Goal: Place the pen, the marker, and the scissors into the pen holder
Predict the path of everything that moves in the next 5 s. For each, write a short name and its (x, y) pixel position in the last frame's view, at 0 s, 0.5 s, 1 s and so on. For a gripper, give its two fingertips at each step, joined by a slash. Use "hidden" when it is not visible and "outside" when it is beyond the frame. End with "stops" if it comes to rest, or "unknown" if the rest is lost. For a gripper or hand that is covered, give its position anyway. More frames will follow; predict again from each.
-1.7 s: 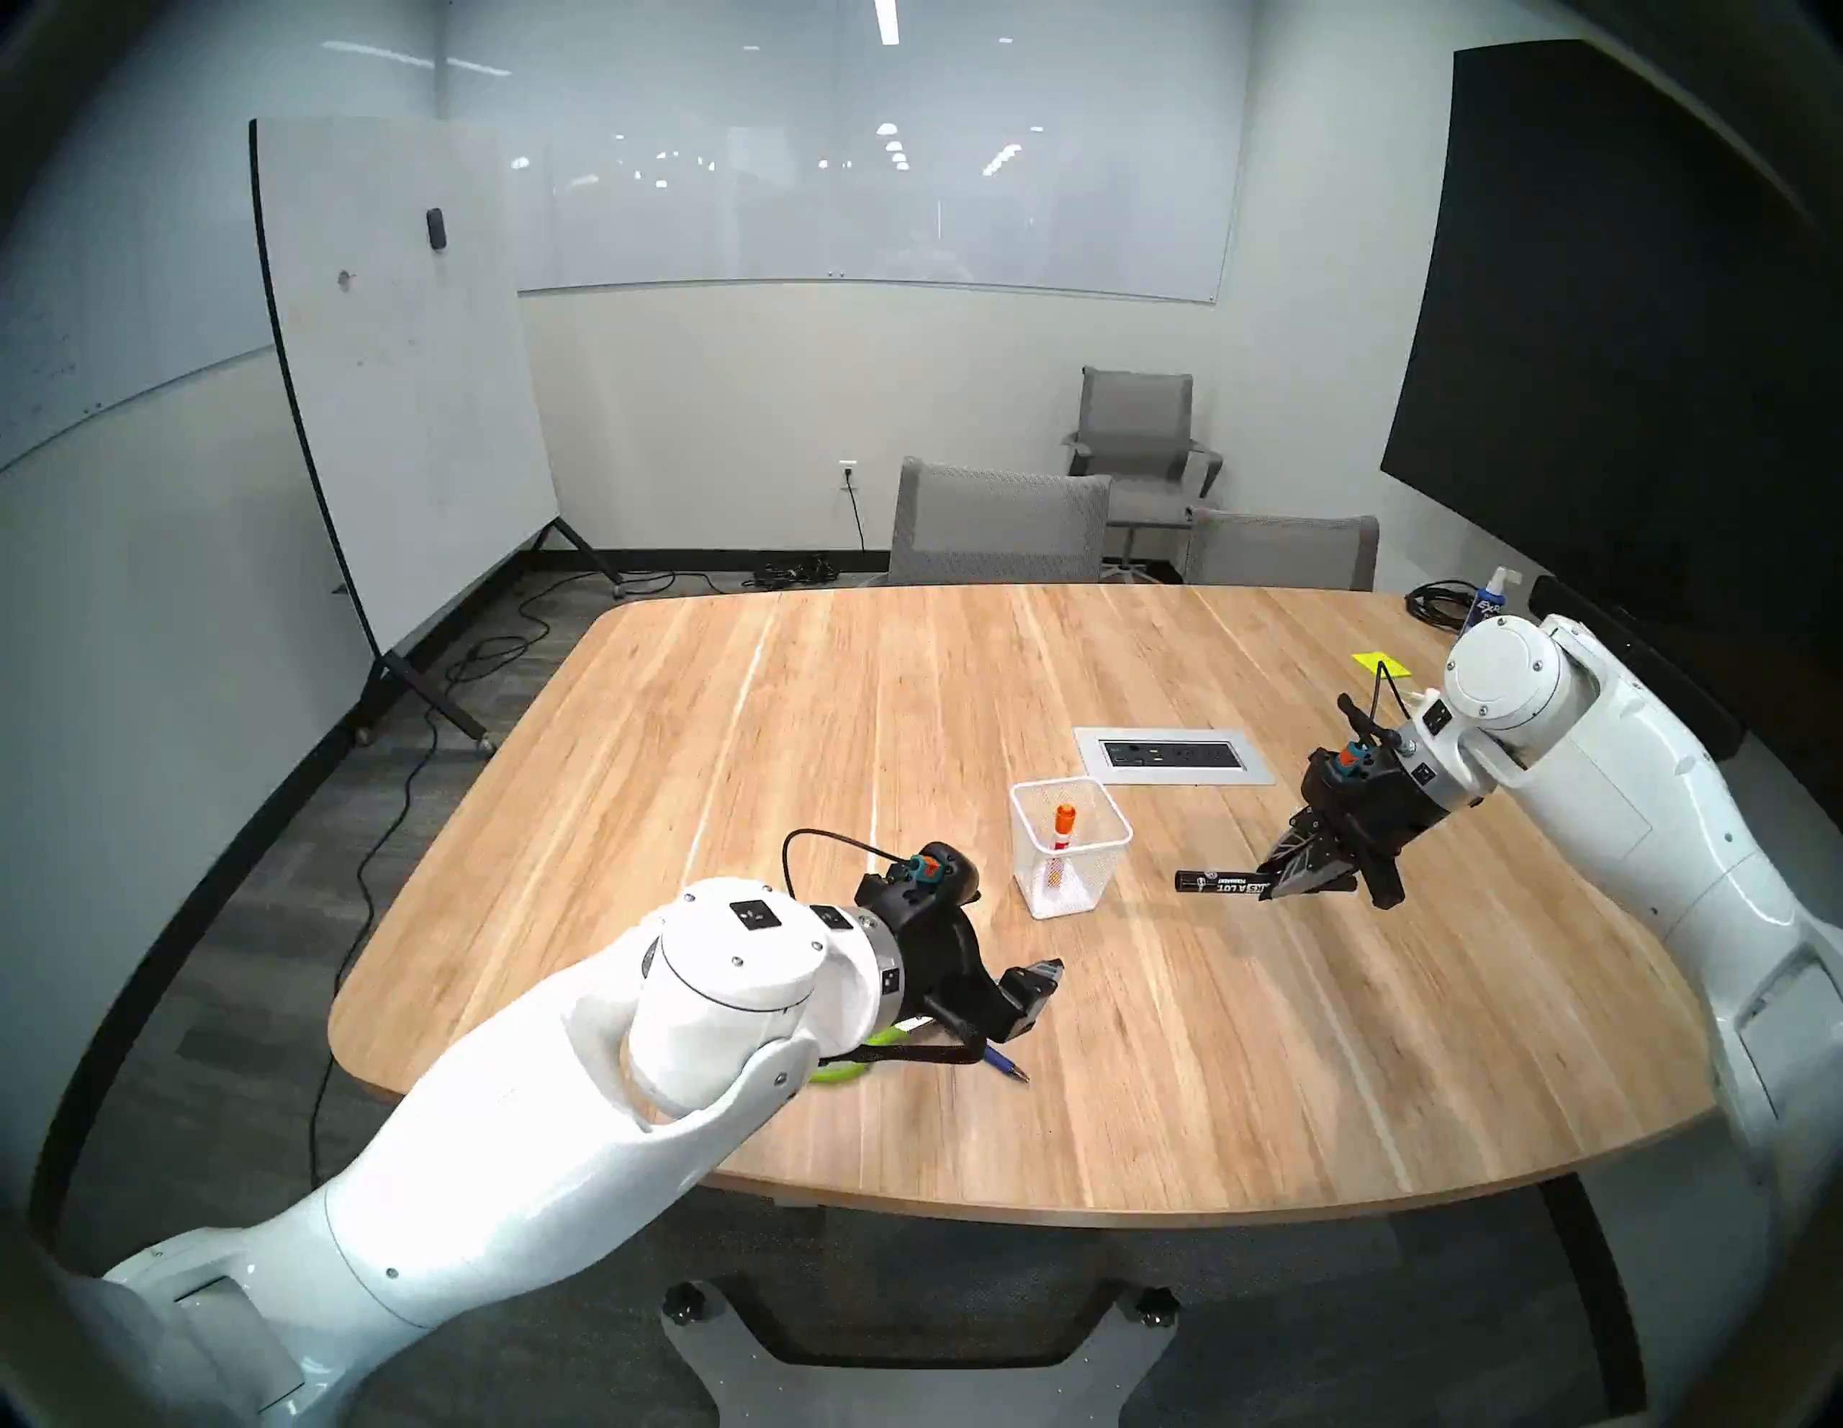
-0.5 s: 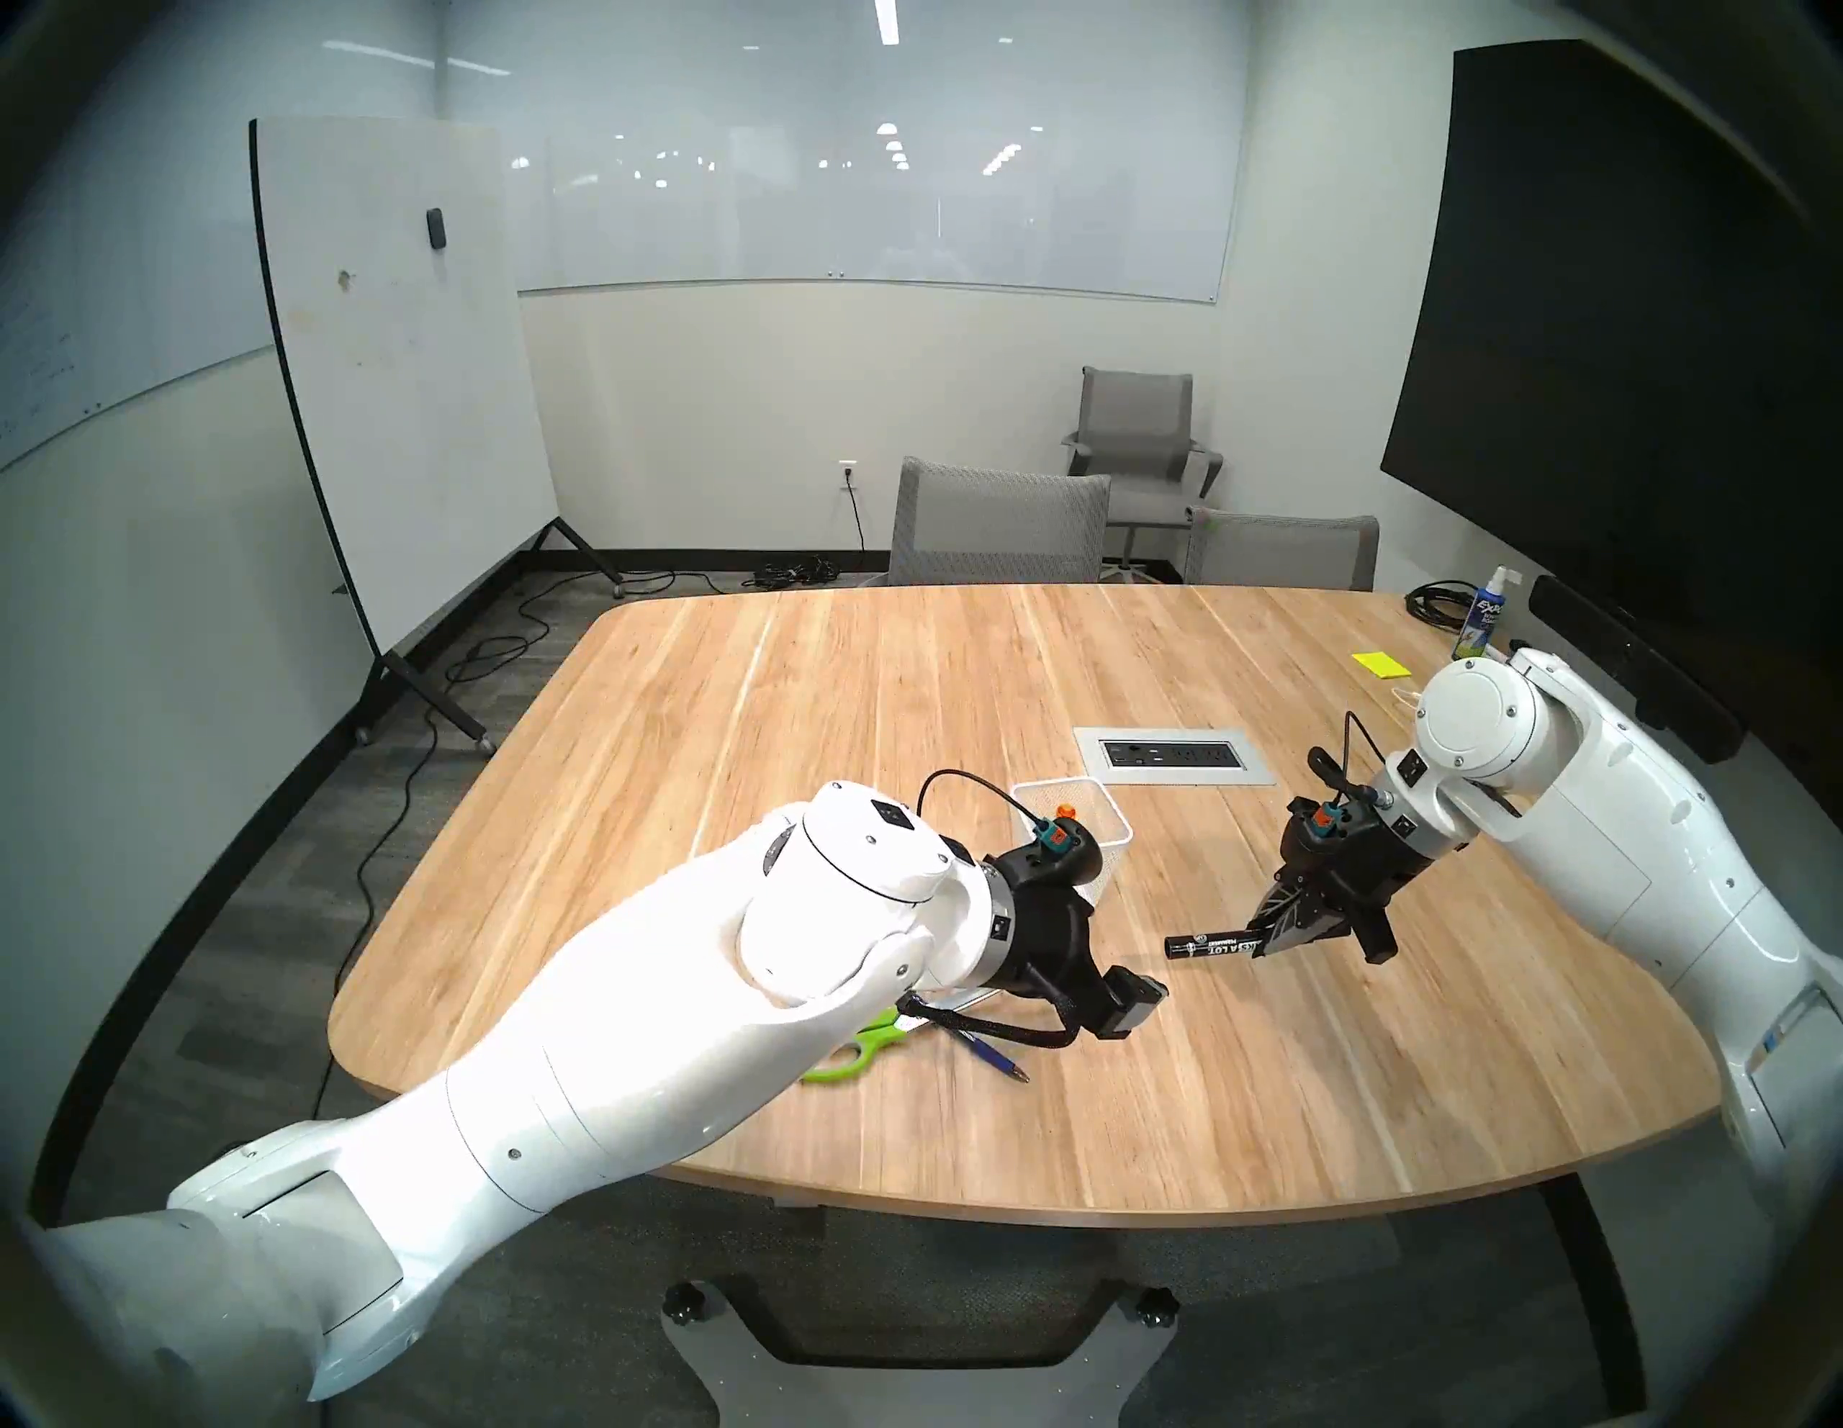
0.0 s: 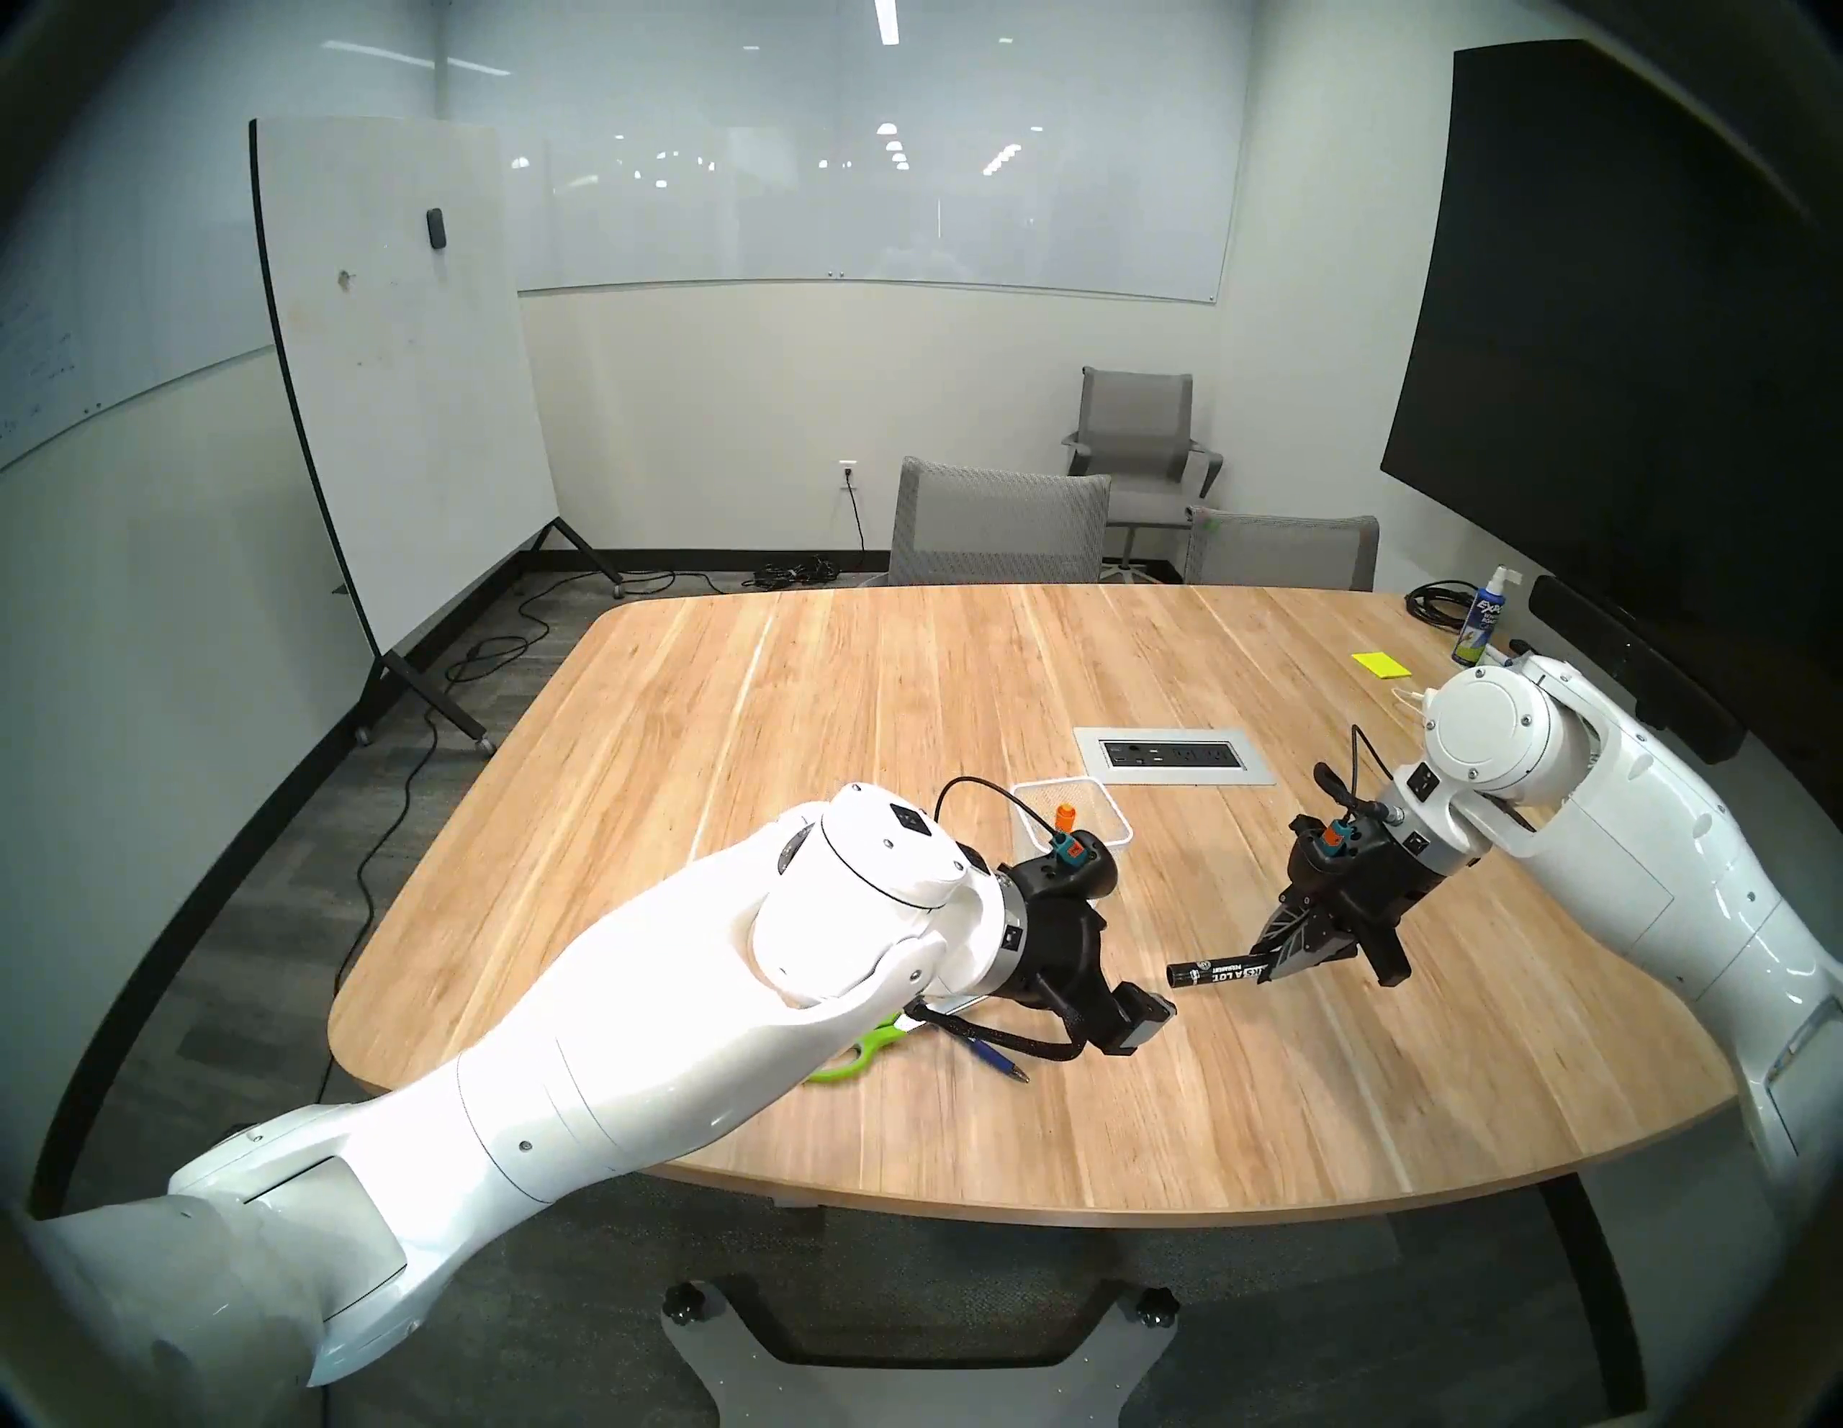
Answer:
robot's left gripper: (1109, 927)/(1170, 1002) (1131, 952)/(1188, 1030) (1159, 952)/(1214, 1032) (1171, 949)/(1222, 1027) (1180, 952)/(1229, 1029) (1192, 968)/(1240, 1046) (1192, 972)/(1239, 1050) (1200, 990)/(1223, 1029) (1204, 1001)/(1214, 1017) (1213, 1020)/(1222, 1036) (1184, 1005)/(1195, 1021)
robot's right gripper: (1260, 957)/(1263, 965) (1254, 965)/(1257, 973) (1249, 971)/(1253, 979) (1247, 978)/(1250, 986) (1250, 987)/(1254, 995) (1252, 983)/(1256, 991) (1254, 981)/(1258, 989) (1254, 977)/(1256, 983) (1251, 970)/(1256, 980) (1236, 891)/(1261, 965) (1244, 843)/(1261, 911)

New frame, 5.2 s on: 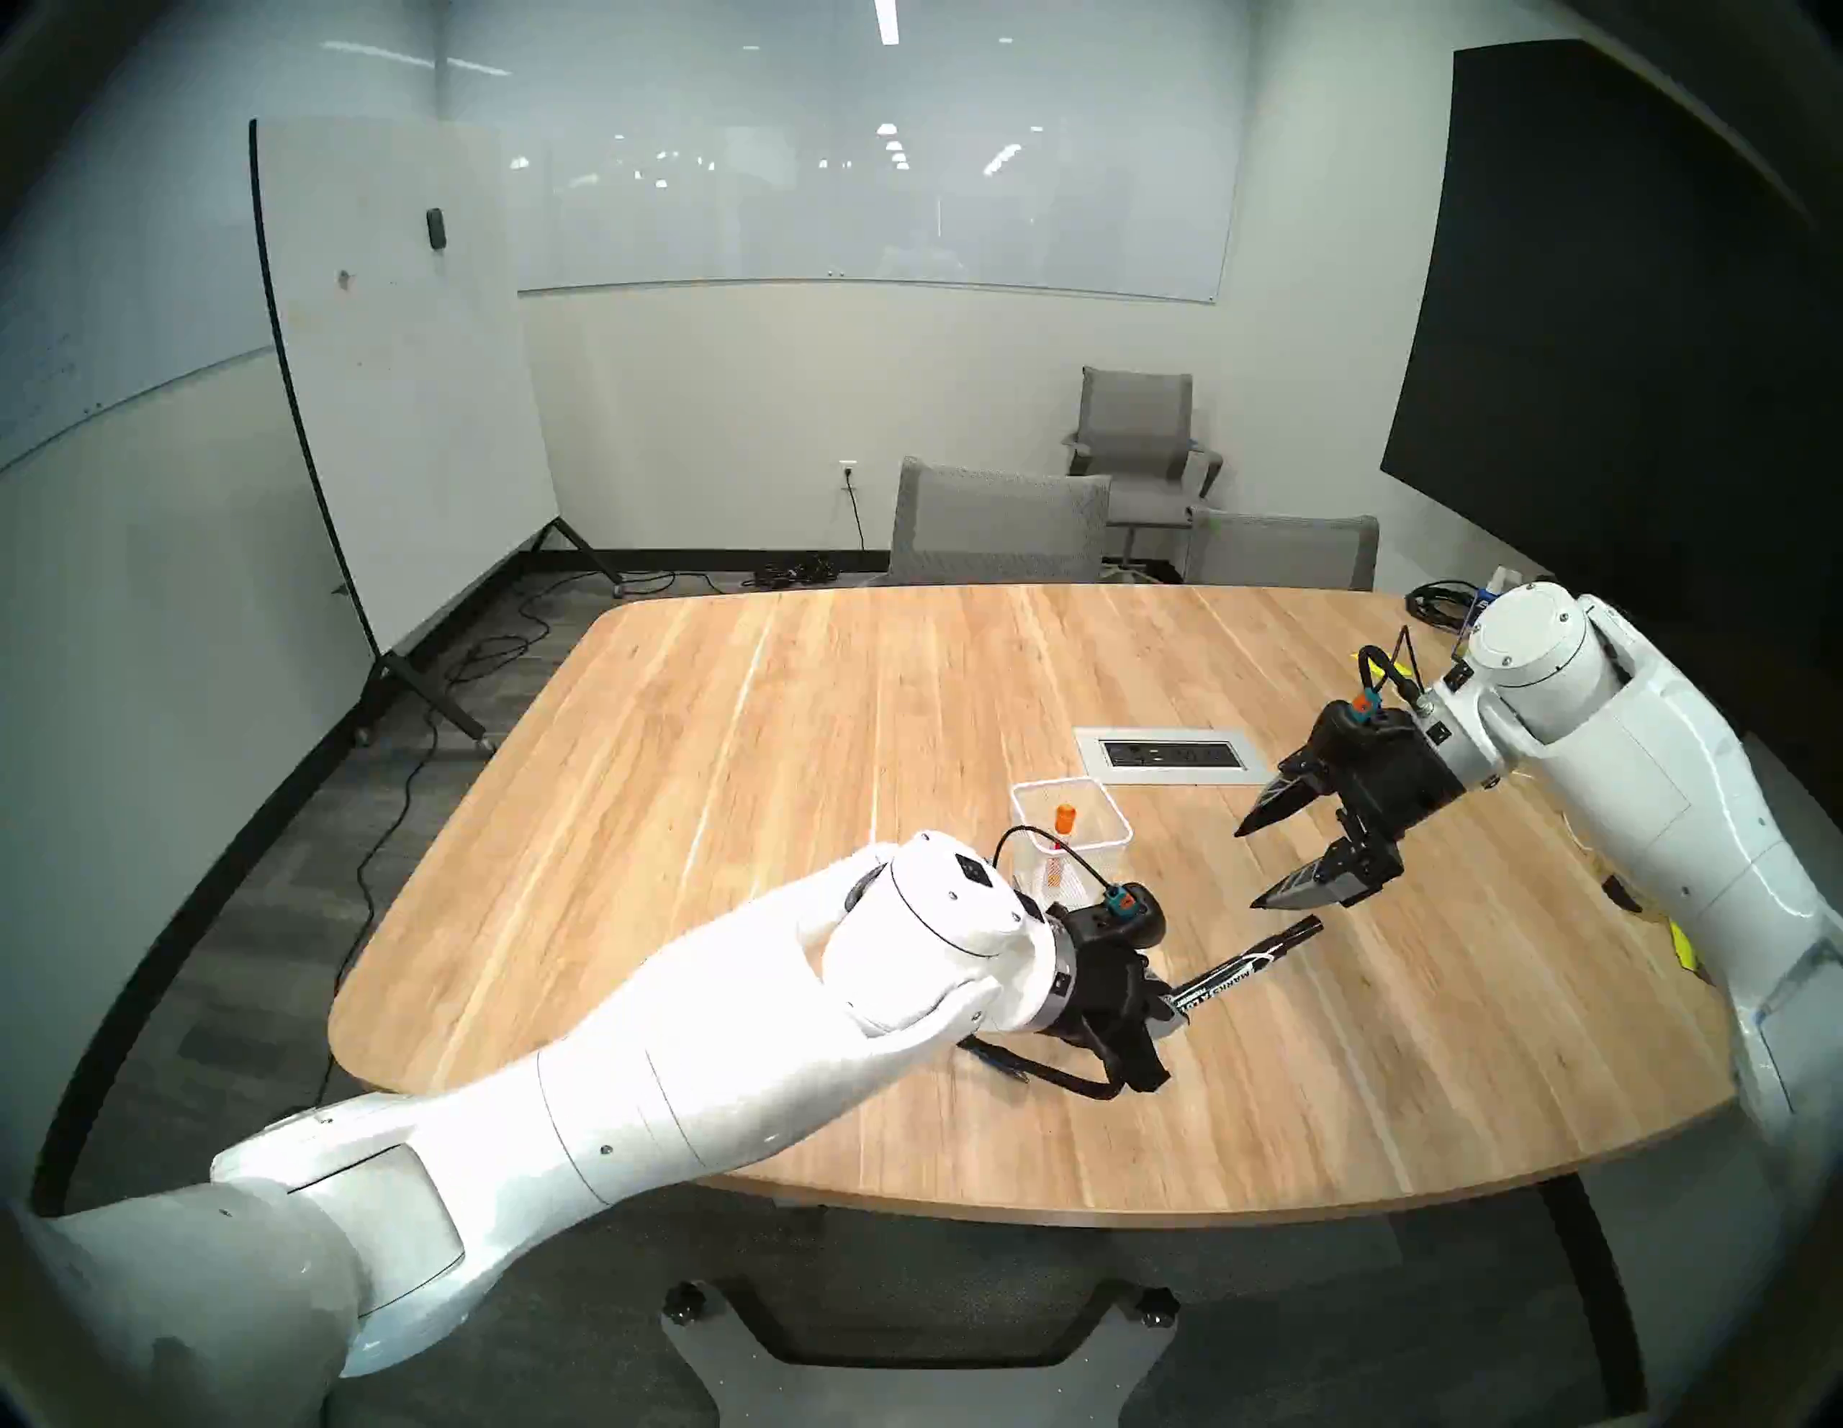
black marker: (1241, 967) (1244, 944) (1227, 944) (1208, 916) (1190, 887) (1203, 876) (1221, 875) (1219, 870) (1224, 861) (1235, 844) (1235, 832)
robot's left gripper: (1174, 998)/(1185, 1014) (1173, 981)/(1186, 998) (1158, 989)/(1171, 1005) (1134, 966)/(1148, 982) (1125, 946)/(1140, 961) (1145, 930)/(1161, 944) (1167, 928)/(1181, 942) (1166, 921)/(1180, 933) (1179, 912)/(1193, 924) (1192, 899)/(1206, 912) (1201, 897)/(1216, 910)
robot's right gripper: (1244, 834)/(1259, 901) (1250, 829)/(1256, 863) (1252, 815)/(1255, 840) (1258, 827)/(1259, 829) (1268, 831)/(1268, 833) (1271, 836)/(1272, 838) (1268, 839)/(1269, 841) (1266, 838)/(1266, 840) (1266, 836)/(1266, 839) (1258, 832)/(1258, 834) (1249, 817)/(1249, 819)

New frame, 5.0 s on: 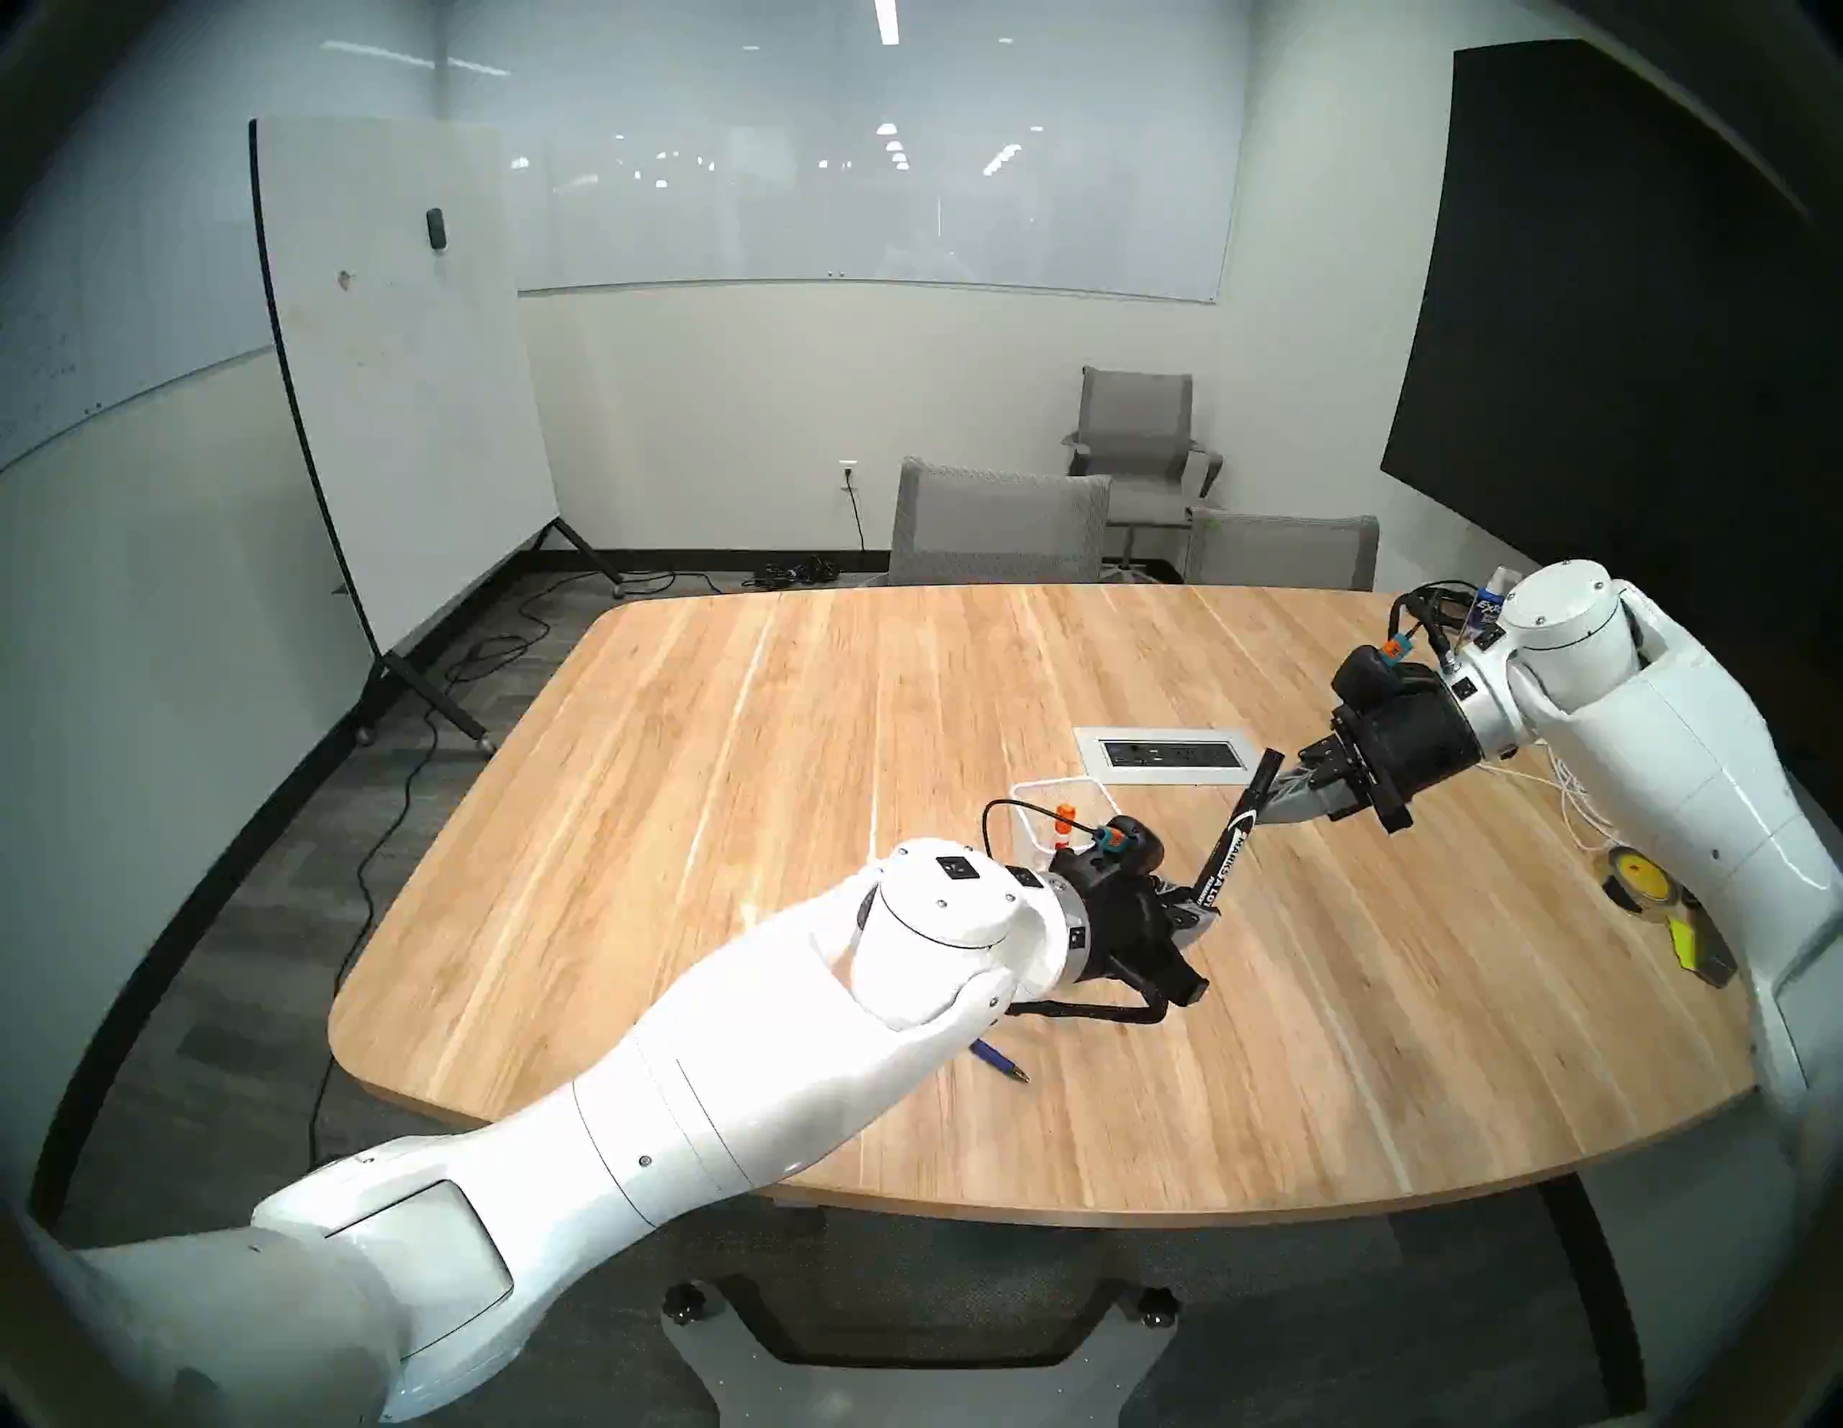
black marker: (1235, 832) (1247, 840) (1244, 838) (1234, 834) (1223, 824) (1190, 834) (1173, 848) (1180, 856) (1207, 861) (1235, 859) (1247, 849)
robot's left gripper: (1201, 897)/(1216, 910) (1217, 899)/(1230, 910) (1216, 895)/(1228, 906) (1224, 881)/(1237, 891) (1216, 871)/(1229, 881) (1179, 886)/(1192, 896) (1148, 908)/(1162, 918) (1169, 914)/(1182, 924) (1191, 918)/(1204, 929) (1221, 915)/(1234, 927) (1234, 903)/(1246, 914)
robot's right gripper: (1249, 817)/(1249, 819) (1242, 805)/(1242, 807) (1237, 800)/(1237, 803) (1234, 804)/(1234, 806) (1253, 807)/(1253, 809) (1263, 807)/(1264, 810) (1279, 777)/(1296, 835) (1271, 776)/(1287, 833) (1259, 781)/(1277, 838) (1249, 786)/(1267, 844) (1243, 790)/(1263, 849)

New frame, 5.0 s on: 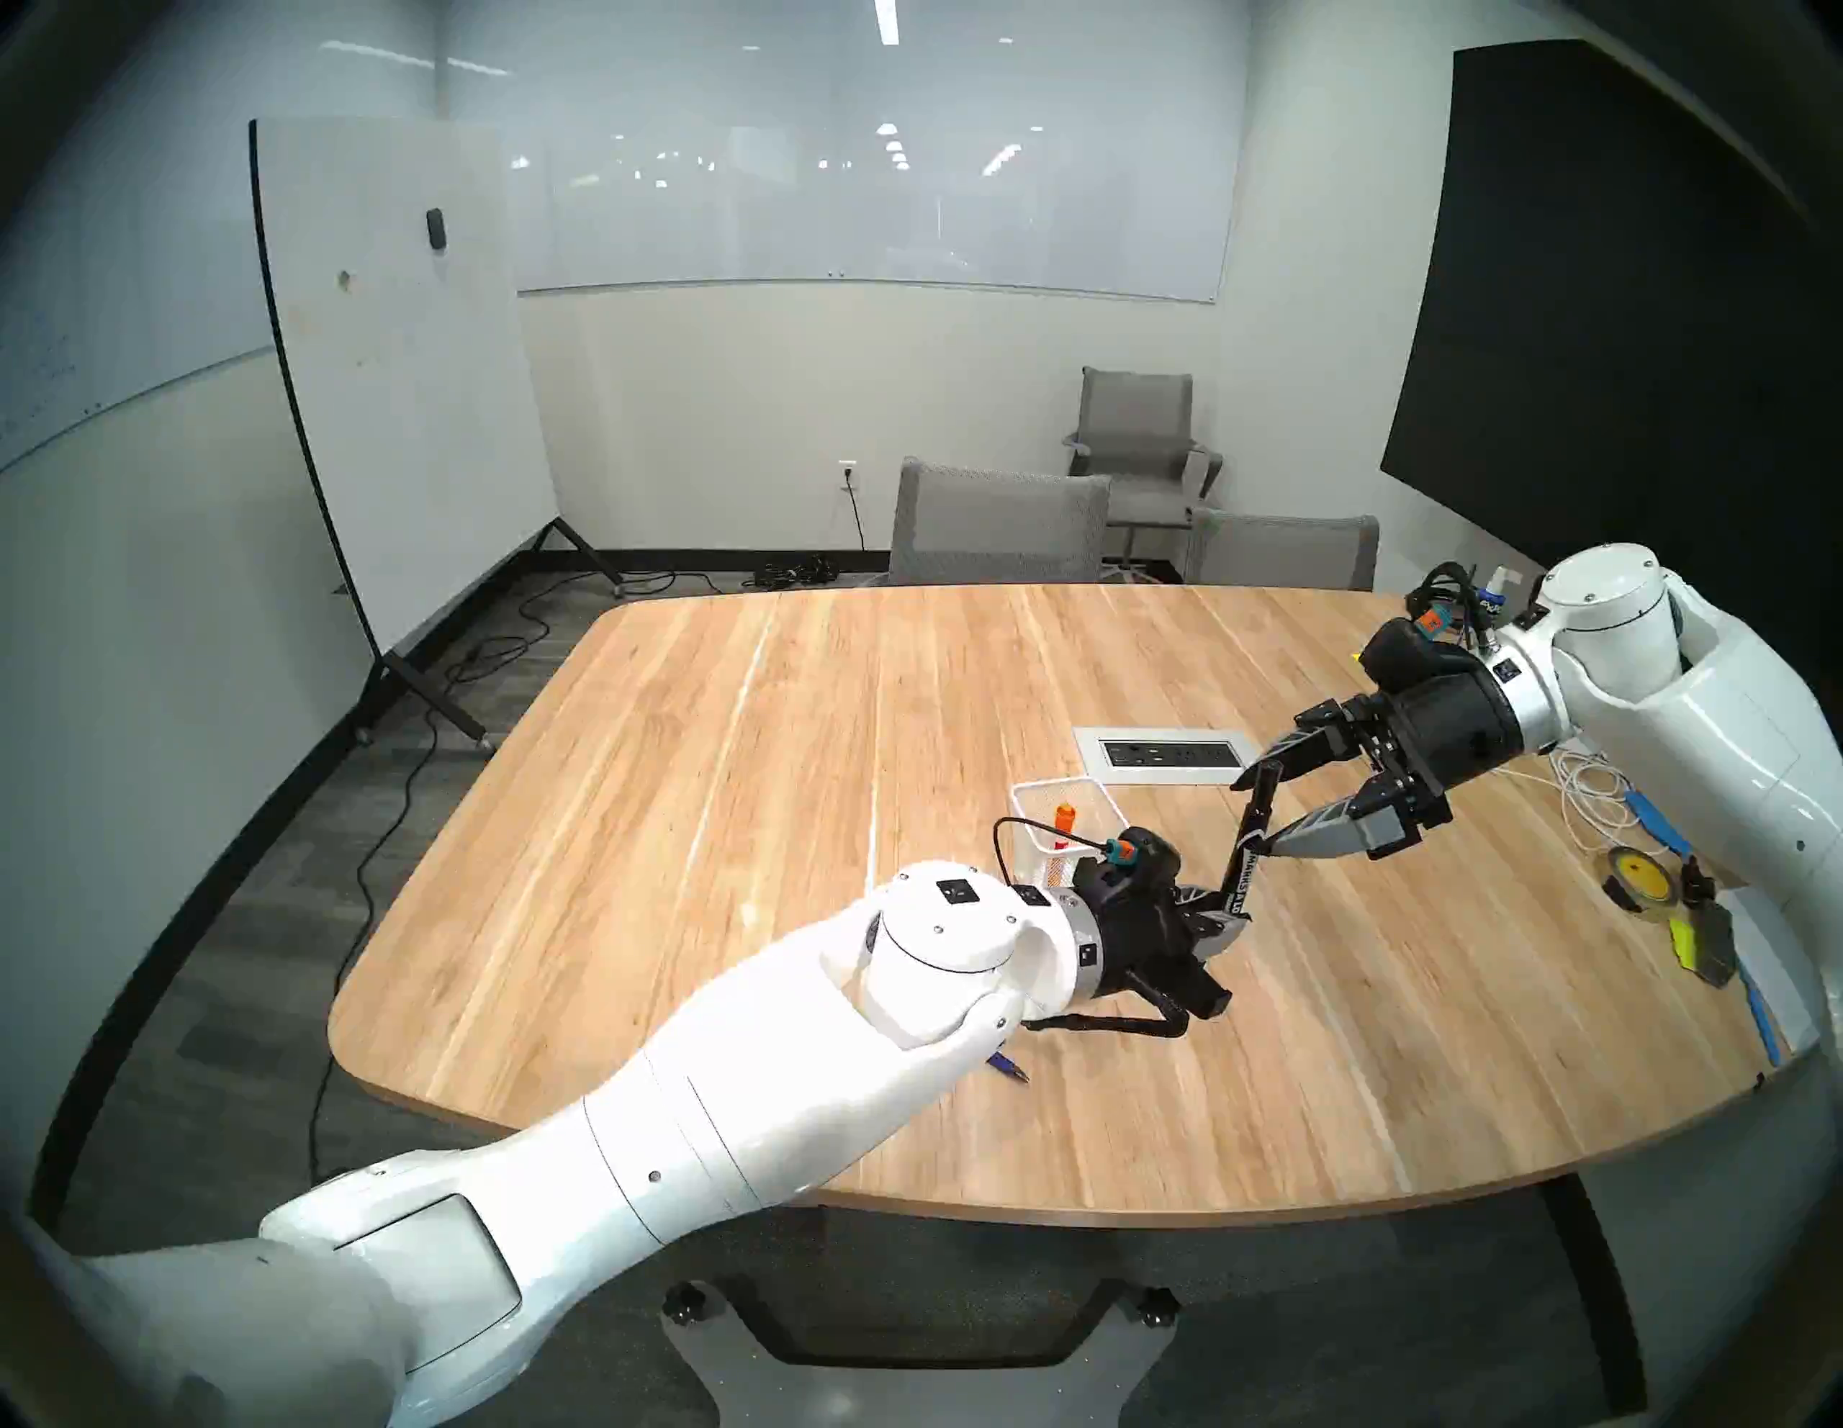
black marker: (1247, 849) (1261, 842) (1269, 843) (1271, 848) (1275, 842) (1265, 836) (1224, 826) (1175, 792) (1126, 757) (1100, 738) (1097, 735)
robot's left gripper: (1234, 903)/(1246, 914) (1249, 885)/(1262, 896) (1259, 885)/(1272, 896) (1230, 855)/(1304, 916) (1202, 887)/(1280, 952) (1134, 896)/(1216, 962) (1063, 928)/(1147, 997) (1044, 943)/(1128, 1011) stops
robot's right gripper: (1243, 790)/(1263, 849) (1244, 794)/(1265, 850) (1257, 807)/(1264, 823) (1257, 817)/(1261, 824) (1266, 810)/(1268, 817) (1259, 806)/(1262, 813) (1215, 793)/(1217, 800) (1159, 767)/(1158, 772) (1116, 723)/(1115, 728) (1091, 703)/(1089, 707) (1088, 704)/(1086, 708)

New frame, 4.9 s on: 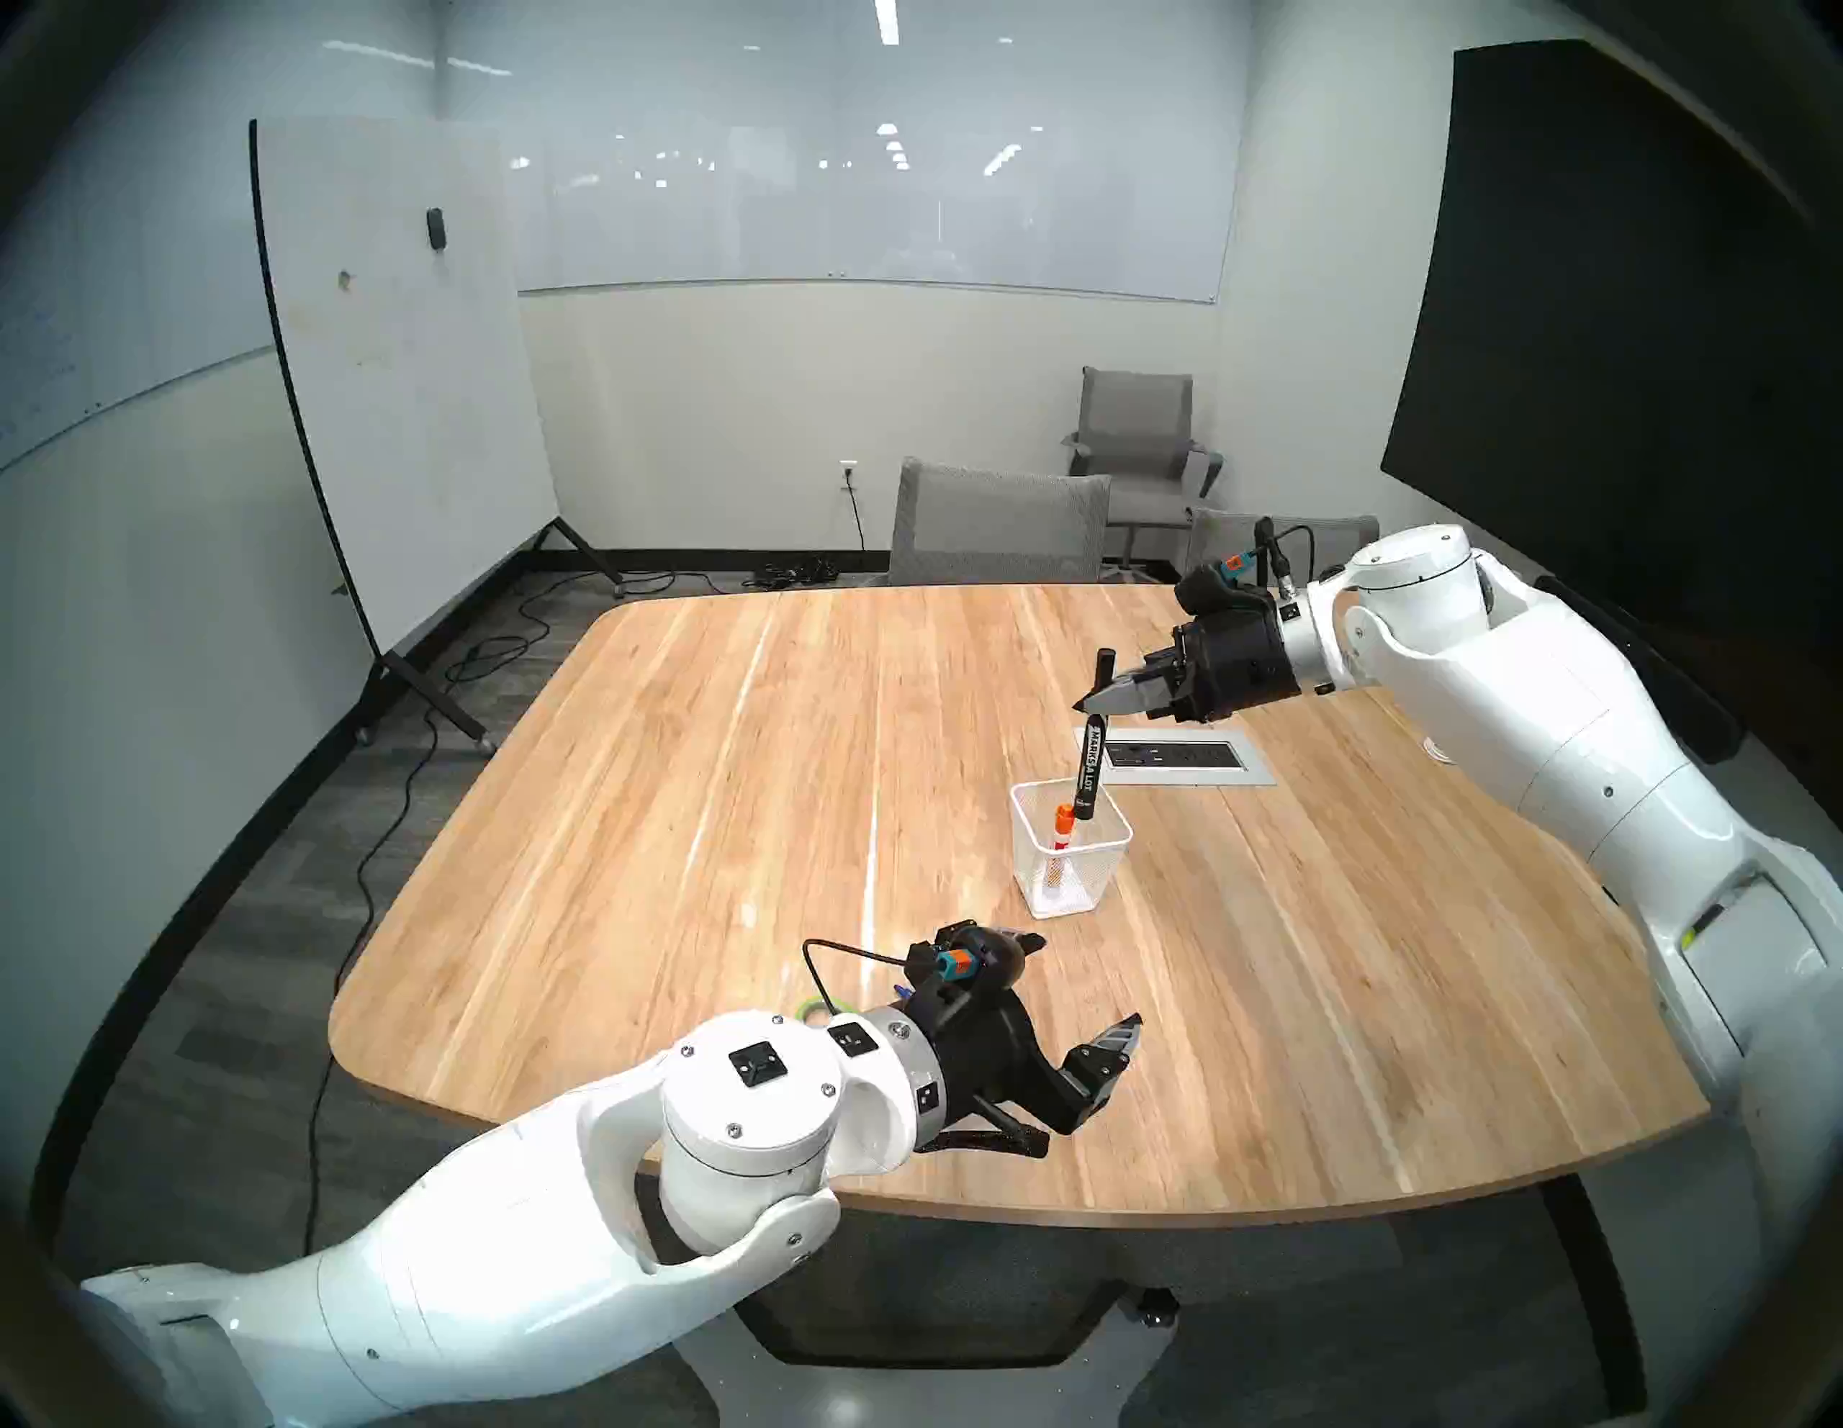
black marker: (1094, 734) (1106, 740) (1109, 743) (1109, 743) (1109, 740) (1112, 740) (1113, 750) (1114, 760) (1114, 769) (1109, 792) (1103, 789)
robot's right gripper: (1087, 703)/(1085, 706) (1099, 708)/(1096, 711) (1103, 710)/(1102, 713) (1102, 711)/(1100, 715) (1103, 706)/(1101, 710) (1107, 706)/(1105, 709) (1105, 709)/(1103, 713) (1110, 722)/(1108, 725) (1111, 735)/(1109, 739) (1106, 756)/(1103, 760) (1100, 755)/(1098, 759)

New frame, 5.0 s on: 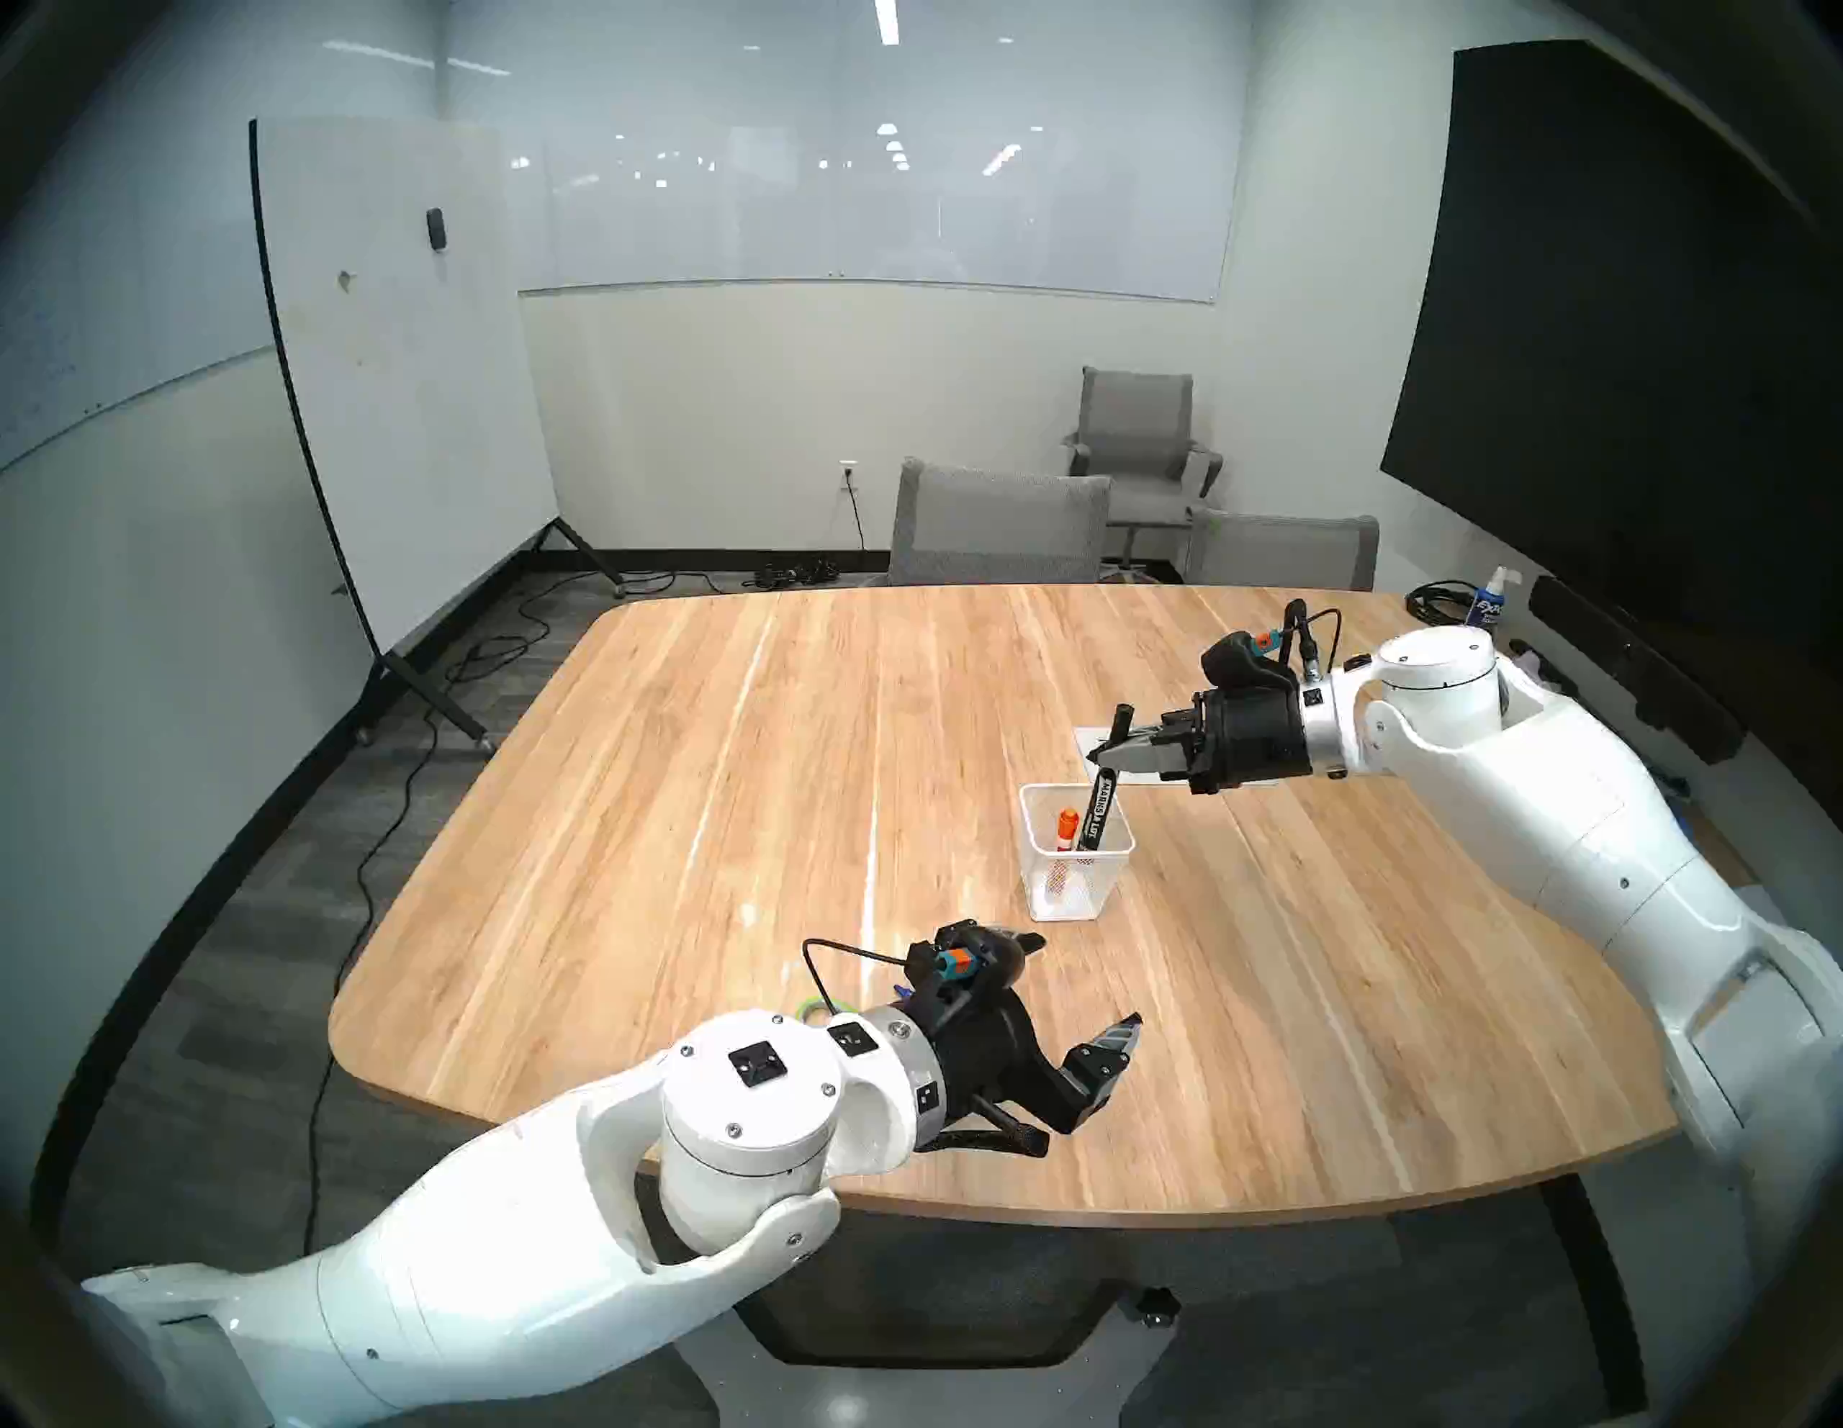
black marker: (1103, 789) (1093, 789) (1092, 797) (1096, 807) (1097, 814) (1099, 821) (1099, 828) (1096, 836) stops
robot's right gripper: (1100, 755)/(1098, 759) (1088, 749)/(1085, 754) (1087, 761)/(1084, 766) (1092, 771)/(1089, 776) (1092, 779)/(1089, 783) (1092, 787)/(1089, 792) (1093, 796)/(1091, 800) (1092, 809)/(1090, 813) (1089, 816)/(1086, 820) stops

